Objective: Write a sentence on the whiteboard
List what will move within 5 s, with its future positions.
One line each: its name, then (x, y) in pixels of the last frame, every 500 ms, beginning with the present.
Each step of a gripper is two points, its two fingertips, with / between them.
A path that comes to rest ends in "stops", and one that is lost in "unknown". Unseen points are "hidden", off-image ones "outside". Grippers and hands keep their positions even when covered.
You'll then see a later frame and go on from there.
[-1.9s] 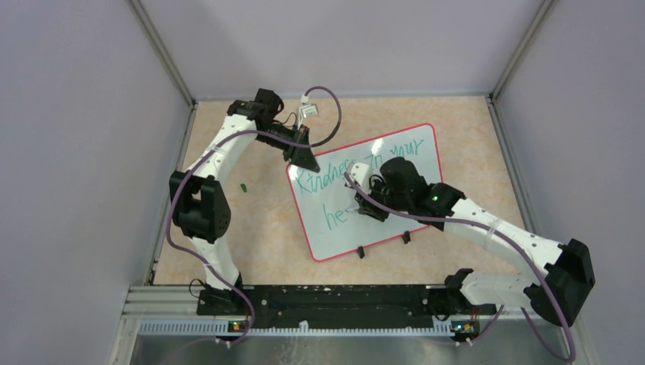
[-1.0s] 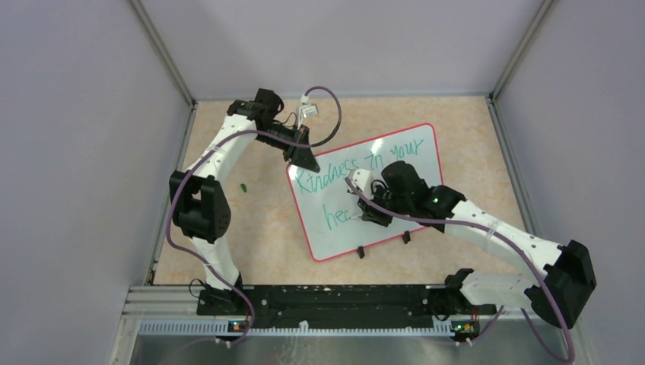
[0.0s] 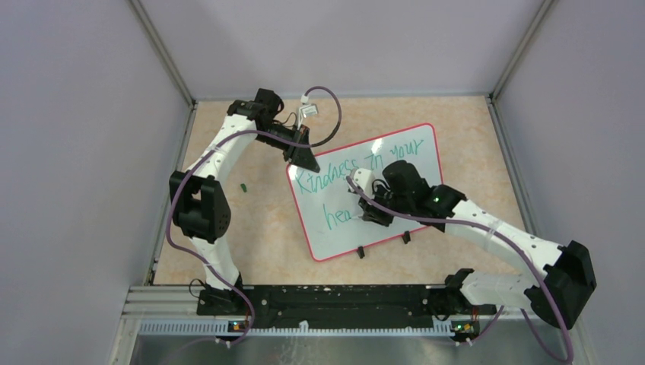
white marker pen: (369, 215) (371, 213) (369, 208) (370, 210) (374, 217) (375, 212) (376, 207) (377, 204) (379, 201) stops
robot's right gripper: (364, 215)/(365, 214) (366, 211)/(366, 210) (366, 206)/(366, 205) (369, 210)/(369, 209) (371, 218)/(371, 217) (371, 210)/(371, 209) (373, 208)/(374, 207) (374, 203)/(374, 202) (381, 199)/(381, 199) (378, 200)/(379, 199) (376, 193)/(377, 192)

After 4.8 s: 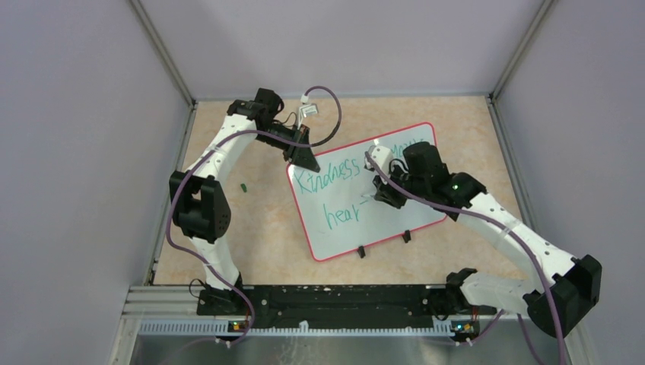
white marker pen: (379, 196) (382, 205) (384, 212) (384, 208) (384, 205) (384, 201) (384, 197) (384, 195) (384, 195) (383, 194) (379, 192)
robot's left gripper: (318, 168)/(318, 169) (318, 168)/(318, 169) (318, 168)/(318, 169) (318, 168)/(318, 169) (318, 168)/(318, 169) (314, 162)/(318, 167) (283, 126)/(296, 133) (223, 157)/(240, 154) (237, 179)/(250, 181) (238, 182)/(249, 186) (242, 185)/(246, 187)
robot's right gripper: (376, 195)/(377, 194) (377, 203)/(377, 202) (382, 213)/(382, 212) (384, 205)/(384, 204) (386, 206)/(387, 205) (382, 200)/(382, 199) (377, 195)/(378, 194) stops

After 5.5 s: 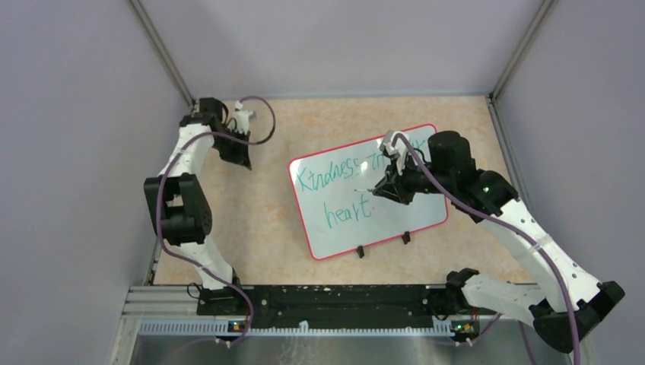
white marker pen: (375, 191) (361, 166) (345, 158) (333, 156) (329, 157) (328, 157) (328, 157) (328, 155) stops
green marker cap: hidden (278, 123) (286, 141) (291, 159) (294, 163) (295, 163) (296, 162) (295, 159) (294, 154) stops
robot's left gripper: (248, 164)/(248, 164) (266, 110)/(266, 110) (284, 151)/(284, 151) (287, 160)/(287, 160) (289, 161)/(289, 161) (290, 161)/(290, 161) (292, 160)/(292, 160) (293, 158)/(293, 158) (287, 148)/(287, 148) stops
robot's right gripper: (374, 189)/(375, 188) (363, 160)/(364, 159) (337, 156)/(338, 155) (333, 154)/(333, 154) (331, 156)/(331, 156) (330, 158)/(330, 157) (329, 159)/(329, 158) (328, 160)/(328, 160) (332, 151)/(332, 151) stops

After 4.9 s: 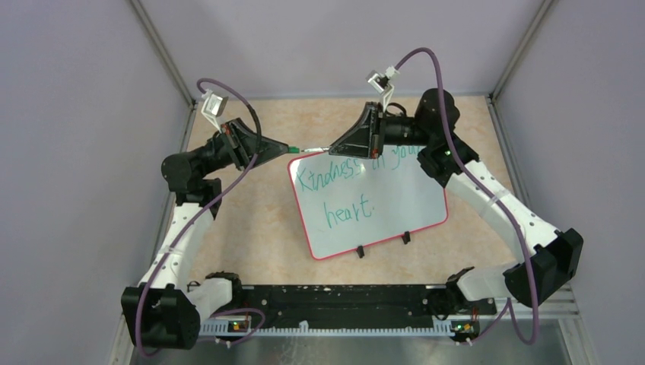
white marker pen: (329, 150) (327, 151) (326, 152) (324, 149) (323, 146) (322, 142) (328, 142) (352, 143) (380, 143) (427, 152) (464, 168)
robot's left gripper: (288, 146)/(287, 147) (288, 147)/(288, 147) (290, 149)/(290, 149) (295, 154)/(295, 154) (296, 145)/(296, 145) (296, 140)/(296, 140) (281, 130)/(282, 131) (264, 105)/(276, 121) (295, 178)/(301, 199) (242, 133)/(261, 143) (230, 145)/(246, 147)
robot's right gripper: (329, 150)/(329, 150) (326, 152)/(326, 152) (327, 153)/(327, 152) (324, 155)/(324, 154) (316, 148)/(317, 148) (313, 145)/(313, 144) (320, 145)/(320, 144) (337, 148)/(337, 148) (380, 143)/(381, 143) (436, 140)/(437, 140) (463, 166)/(464, 166)

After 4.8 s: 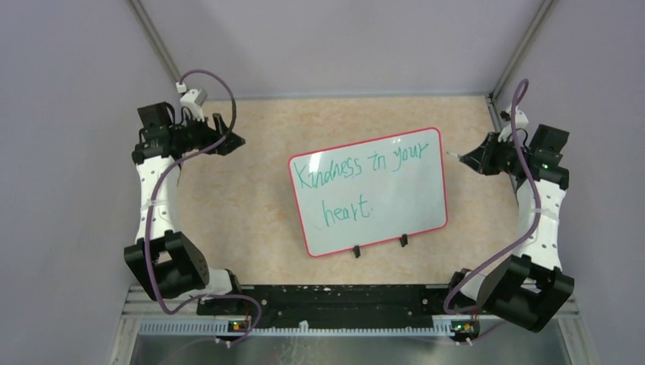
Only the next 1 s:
white marker pen: (464, 158) (459, 185) (451, 212)
robot's left gripper: (225, 136)/(244, 140) (238, 153)/(252, 154) (238, 158)/(253, 158)
robot's right gripper: (463, 158)/(464, 158) (446, 193)/(447, 194) (435, 197)/(443, 201)

